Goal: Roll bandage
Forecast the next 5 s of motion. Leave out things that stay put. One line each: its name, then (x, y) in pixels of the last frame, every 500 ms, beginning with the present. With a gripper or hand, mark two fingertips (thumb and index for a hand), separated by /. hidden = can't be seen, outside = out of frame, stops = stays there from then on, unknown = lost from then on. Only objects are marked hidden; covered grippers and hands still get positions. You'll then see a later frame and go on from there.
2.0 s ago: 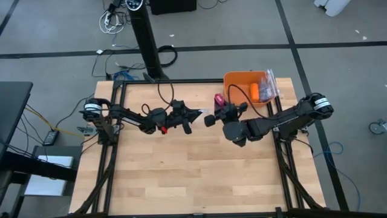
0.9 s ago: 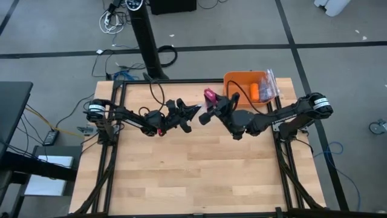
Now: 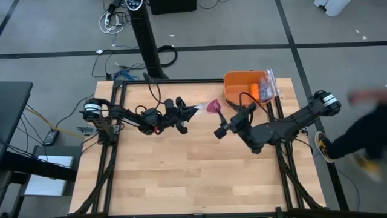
pink roll: (213, 107) (201, 103) (199, 110) (199, 111) (202, 115) (201, 117) (197, 120) (195, 124) (201, 128) (193, 131) (194, 131)
clear zip bag: (209, 107) (196, 105) (196, 110) (196, 112) (200, 115) (201, 117) (198, 119) (196, 123) (200, 127) (194, 129) (194, 129)
human hand: (353, 102)/(349, 99) (317, 31)/(312, 30) (302, 8)/(298, 8) outside outside outside outside outside outside outside outside
robot's left gripper: (199, 106)/(199, 106) (186, 101)/(186, 101) (186, 105)/(186, 105) (185, 107)/(185, 107) (186, 121)/(186, 121) (191, 117)/(191, 117) (188, 114)/(188, 114) (187, 115)/(187, 115) (191, 122)/(191, 122) (190, 125)/(190, 125) (190, 122)/(190, 122)
robot's right gripper: (216, 107)/(226, 100) (219, 117)/(225, 109) (212, 121)/(216, 112) (206, 116)/(208, 112) (212, 111)/(212, 111) (209, 115)/(209, 115) (210, 115)/(210, 115) (208, 120)/(208, 120) (213, 123)/(213, 123) (214, 130)/(215, 123) (197, 129)/(199, 122)

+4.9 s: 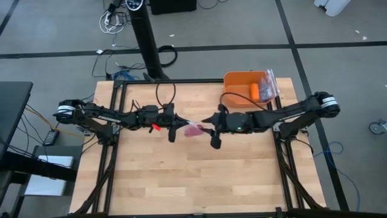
pink roll: (194, 131) (191, 130) (188, 129) (186, 128) (192, 128) (192, 128) (193, 128) (193, 130) (204, 128) (203, 131) (202, 131)
clear zip bag: (194, 129) (192, 128) (190, 127) (187, 127) (193, 126) (193, 126) (193, 126) (194, 127) (203, 127) stops
robot's right gripper: (200, 130)/(202, 122) (190, 124)/(192, 117) (191, 120)/(192, 119) (197, 121)/(197, 120) (200, 122)/(201, 120) (196, 122)/(198, 116) (195, 122)/(196, 117) (195, 120)/(196, 119) (202, 121)/(202, 120) stops

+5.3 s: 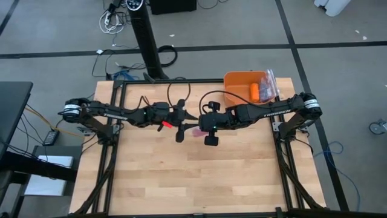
robot's right gripper: (201, 124)/(201, 123) (202, 124)/(202, 123) (204, 125)/(204, 124) (206, 130)/(206, 126) (205, 126)/(207, 118) (204, 125)/(204, 123) (207, 125)/(207, 124) (214, 127)/(214, 127) (221, 131)/(221, 130) (223, 133)/(224, 129) (214, 131)/(216, 122)

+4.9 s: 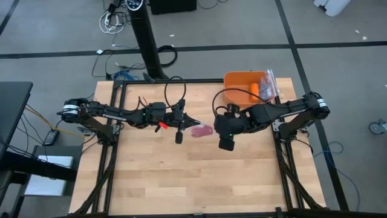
pink roll: (202, 131) (202, 130) (207, 117) (237, 89) (244, 84) (247, 90) (250, 93) (249, 93) (250, 92) (251, 92) (236, 97)
clear zip bag: (202, 130) (202, 128) (208, 116) (237, 86) (245, 81) (249, 86) (252, 90) (253, 91) (254, 91) (255, 91) (240, 97)
orange plastic basket: (249, 89) (249, 89) (249, 89) (249, 89) (249, 89) (249, 89) (249, 89) (249, 89) (249, 89) (248, 89) (234, 95)
orange roll: (255, 92) (255, 92) (255, 92) (255, 92) (255, 92) (255, 92) (255, 92) (255, 92) (255, 92) (255, 93) (240, 99)
stack of clear zip bags: (268, 86) (268, 86) (268, 86) (268, 86) (268, 86) (268, 86) (268, 86) (268, 86) (268, 86) (268, 86) (253, 93)
robot's left gripper: (200, 123)/(200, 123) (200, 122)/(200, 122) (192, 107)/(193, 109) (182, 105)/(183, 109) (181, 106)/(183, 110) (182, 108)/(183, 112) (182, 108)/(183, 112) (182, 108)/(183, 112) (182, 109)/(183, 113) (178, 112)/(178, 113) (176, 113)/(176, 113)
robot's right gripper: (219, 132)/(221, 123) (210, 124)/(211, 122) (214, 117)/(214, 117) (234, 86)/(234, 86) (255, 81)/(255, 81) (257, 82)/(257, 82) (259, 87)/(259, 87) (256, 84)/(257, 84) (250, 79)/(256, 77) (234, 91)/(234, 91) (214, 102)/(214, 102)

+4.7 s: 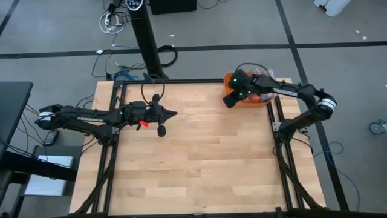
pink roll: (250, 92) (227, 101) (216, 102) (215, 102) (203, 102) stops
clear zip bag: (255, 91) (230, 101) (219, 102) (218, 101) (206, 100) stops
orange plastic basket: (248, 90) (224, 98) (211, 99) (210, 99) (199, 99) stops
orange roll: (255, 93) (231, 104) (218, 105) (218, 105) (206, 104) stops
stack of clear zip bags: (268, 87) (243, 98) (230, 101) (229, 101) (218, 99) stops
robot's left gripper: (177, 113)/(177, 114) (176, 113)/(176, 113) (170, 112)/(170, 112) (168, 112)/(169, 112) (168, 112)/(168, 112) (174, 118)/(174, 119) (164, 126)/(163, 127) (153, 124)/(153, 124) (152, 121)/(152, 121) (151, 116)/(151, 116) (151, 114)/(151, 115)
robot's right gripper: (231, 98)/(231, 98) (202, 101)/(202, 101) (200, 96)/(200, 96) (245, 95)/(245, 95) (229, 92)/(229, 92) (223, 108)/(223, 108) (230, 124)/(230, 124) (236, 124)/(236, 124) (240, 120)/(240, 120) (239, 117)/(239, 117) (239, 122)/(239, 122)

